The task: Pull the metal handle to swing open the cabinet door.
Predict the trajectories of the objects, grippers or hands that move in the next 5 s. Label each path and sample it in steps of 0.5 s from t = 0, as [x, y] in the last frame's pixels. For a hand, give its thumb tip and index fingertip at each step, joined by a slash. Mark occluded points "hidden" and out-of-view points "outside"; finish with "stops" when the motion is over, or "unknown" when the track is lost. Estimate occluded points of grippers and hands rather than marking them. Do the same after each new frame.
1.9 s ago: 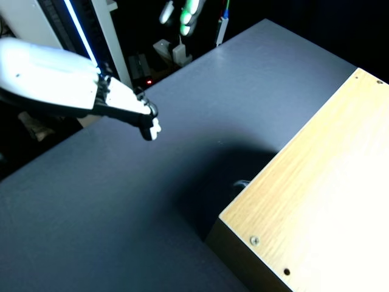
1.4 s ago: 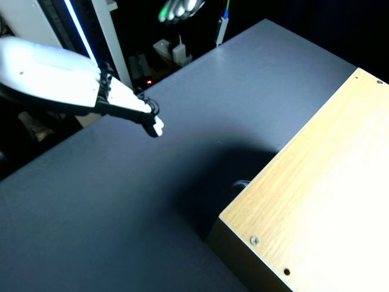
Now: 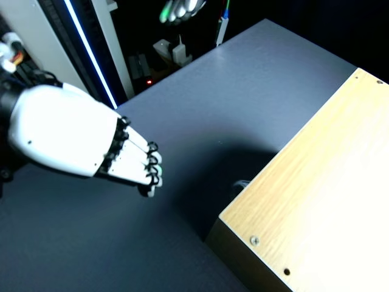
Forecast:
left robot hand: [132, 144]/[160, 158] [128, 143]/[158, 185] [139, 136]/[168, 178] [153, 126]/[184, 169] [160, 122]/[191, 164] [161, 123]/[192, 164] [165, 124]/[197, 167] [167, 140]/[198, 186] [165, 149]/[188, 202] [164, 151]/[174, 205] [165, 149]/[168, 203]

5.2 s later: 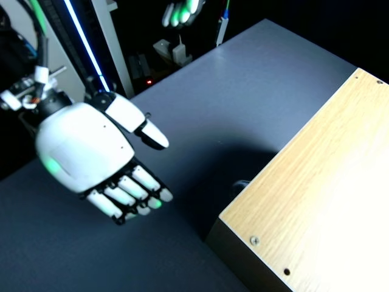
left robot hand: [168, 145]/[171, 198] [193, 148]/[200, 202] [203, 151]/[211, 205] [211, 155]/[218, 207] [216, 157]/[223, 206] [222, 159]/[229, 207] [220, 160]/[229, 204] [218, 161]/[229, 204] [221, 163]/[232, 206] [226, 162]/[237, 201] [223, 156]/[233, 195]

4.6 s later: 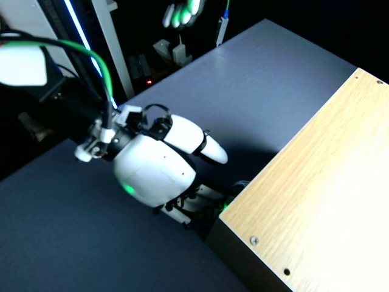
red-brown cabinet door with metal handle: [258, 178] [255, 171] [253, 164] [250, 158] [246, 148] [242, 139] [238, 132] [239, 132] [240, 135] [242, 138] [243, 140]
left robot hand: [227, 161]/[238, 200] [223, 155]/[231, 193] [219, 149]/[224, 187] [215, 143]/[218, 181] [210, 131]/[212, 170] [205, 120]/[205, 159] [201, 111]/[200, 149] [201, 111]/[201, 151] [203, 114]/[203, 154] [205, 115]/[204, 156] [207, 118]/[206, 159]

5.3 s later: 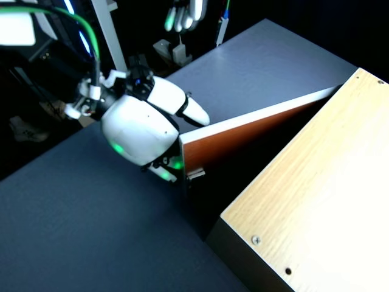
left robot hand: [208, 123]/[207, 164] [208, 125]/[207, 166] [202, 117]/[203, 164] [196, 116]/[199, 162] [182, 128]/[192, 174] [167, 147]/[182, 195] [160, 170]/[175, 220] [160, 181]/[175, 230] [159, 186]/[175, 234] [179, 164]/[197, 217] [194, 147]/[213, 201]

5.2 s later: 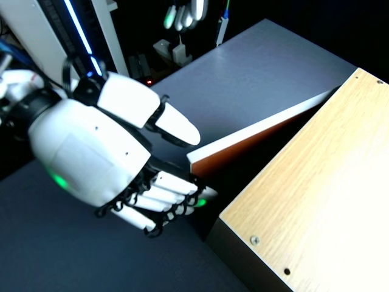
red-brown cabinet door with metal handle: [246, 151] [244, 146] [244, 146] [244, 146] [244, 146] [243, 140] [241, 129] [239, 122] [238, 118] [240, 125] [241, 133]
left robot hand: [199, 141]/[217, 194] [214, 127]/[233, 181] [229, 126]/[246, 180] [235, 127]/[252, 182] [233, 126]/[250, 182] [232, 105]/[251, 158] [222, 88]/[240, 137] [212, 82]/[230, 129] [207, 75]/[226, 123] [210, 87]/[229, 134] [211, 103]/[228, 150]

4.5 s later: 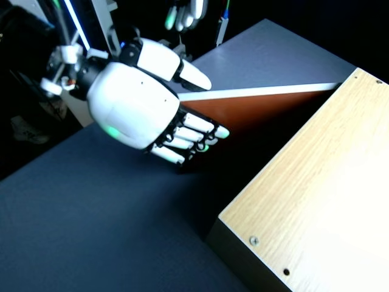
red-brown cabinet door with metal handle: [240, 125] [241, 133] [241, 136] [241, 133] [240, 126] [242, 114] [243, 106] [244, 104] [244, 104] [248, 99] [253, 94]
left robot hand: [210, 87]/[229, 134] [211, 103]/[228, 150] [212, 109]/[229, 156] [215, 102]/[232, 148] [215, 96]/[231, 139] [206, 98]/[217, 133] [193, 105]/[201, 132] [189, 104]/[197, 131] [190, 99]/[198, 129] [191, 84]/[203, 114] [192, 67]/[209, 96]

